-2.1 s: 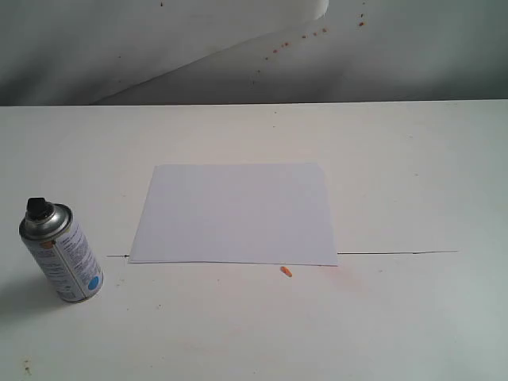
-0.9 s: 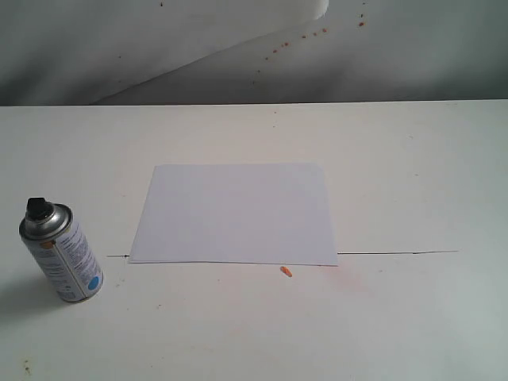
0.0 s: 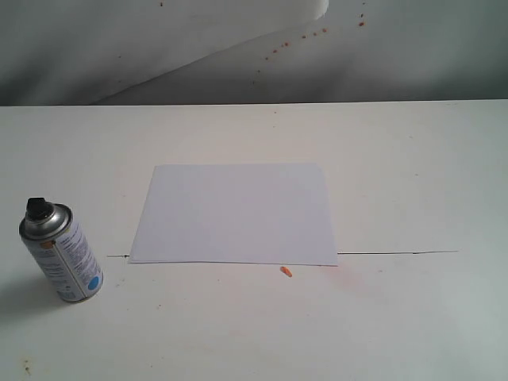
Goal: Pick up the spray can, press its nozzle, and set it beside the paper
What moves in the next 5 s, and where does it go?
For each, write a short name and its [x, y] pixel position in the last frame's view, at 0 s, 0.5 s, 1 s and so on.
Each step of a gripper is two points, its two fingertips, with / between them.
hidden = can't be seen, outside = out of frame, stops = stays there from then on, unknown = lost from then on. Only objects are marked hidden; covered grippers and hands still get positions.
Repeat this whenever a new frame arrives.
robot's left gripper: outside outside outside outside outside [18, 242]/[18, 242] [48, 271]/[49, 271] [21, 271]/[85, 279] [12, 271]/[79, 283] [9, 248]/[78, 267] [18, 250]/[85, 268]

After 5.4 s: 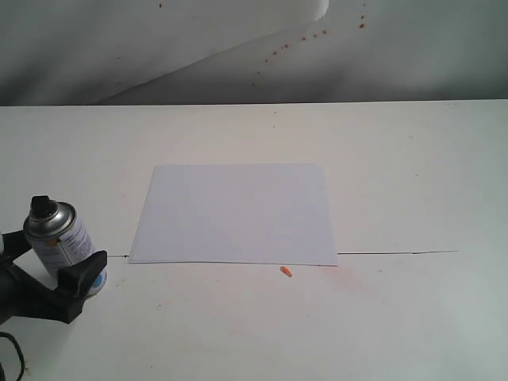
spray can with black nozzle: [67, 250] [67, 250] [77, 253] [78, 236] [87, 204] [123, 172] [158, 140] [171, 114] [160, 107] [162, 136] [166, 169]
robot's left gripper: [37, 233]/[100, 256] [56, 242]/[109, 263] [67, 243]/[106, 261] [70, 232]/[108, 248] [70, 192]/[108, 205] [130, 137]/[163, 157] [162, 140]/[195, 157] [169, 132]/[203, 143] [136, 115]/[169, 141] [139, 123]/[157, 163] [163, 164]/[171, 201]

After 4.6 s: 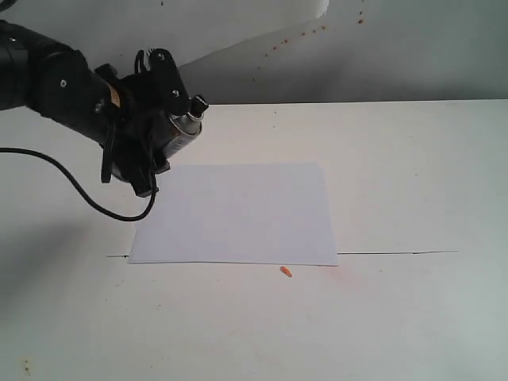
spray can with black nozzle: [162, 142] [168, 168] [178, 169] [183, 172] [185, 173] [188, 173] [191, 174] [193, 175] [195, 178] [203, 188] [208, 186]
robot's left gripper: [150, 126]/[165, 167] [164, 164]/[172, 200] [171, 161]/[178, 196] [176, 164]/[184, 198] [177, 164]/[186, 199] [179, 169]/[187, 203] [185, 167]/[193, 201] [187, 167]/[196, 201] [187, 167]/[196, 201] [204, 177]/[212, 212] [203, 178]/[212, 212]
robot's right gripper: outside outside outside outside outside outside outside [361, 137]/[361, 137] [312, 148]/[312, 148] [295, 139]/[295, 139] [280, 160]/[280, 160]

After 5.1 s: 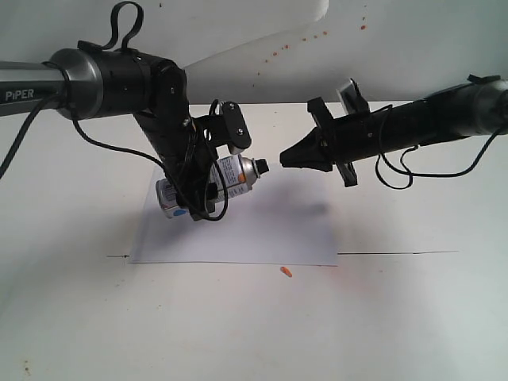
spray can with black nozzle: [210, 186] [206, 186] [205, 186] [205, 184] [201, 154] [170, 83] [105, 39] [30, 55] [9, 88] [8, 121] [47, 148]
robot's left gripper: [203, 177]/[211, 212] [200, 177]/[207, 212] [198, 179]/[205, 213] [200, 178]/[207, 212] [202, 165]/[215, 198] [152, 64]/[186, 78] [103, 41]/[146, 55] [11, 47]/[66, 60] outside/[23, 113] outside/[19, 108] [31, 160]/[79, 163]
robot's right gripper: [278, 161]/[278, 161] [263, 164]/[263, 164] [257, 166]/[257, 166] [282, 158]/[282, 158] [419, 98]/[419, 98] outside outside outside stops

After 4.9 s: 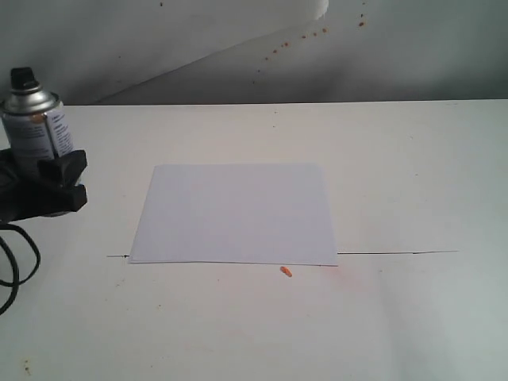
spray can with black nozzle: [41, 147] [71, 151] [99, 155] [100, 152] [104, 157] stops
robot's left gripper: [32, 148]/[82, 155] [64, 155]/[106, 158] [86, 167]/[124, 171] [95, 157]/[131, 162] [95, 161]/[138, 163] [87, 142]/[143, 145] outside/[48, 22] outside outside outside outside

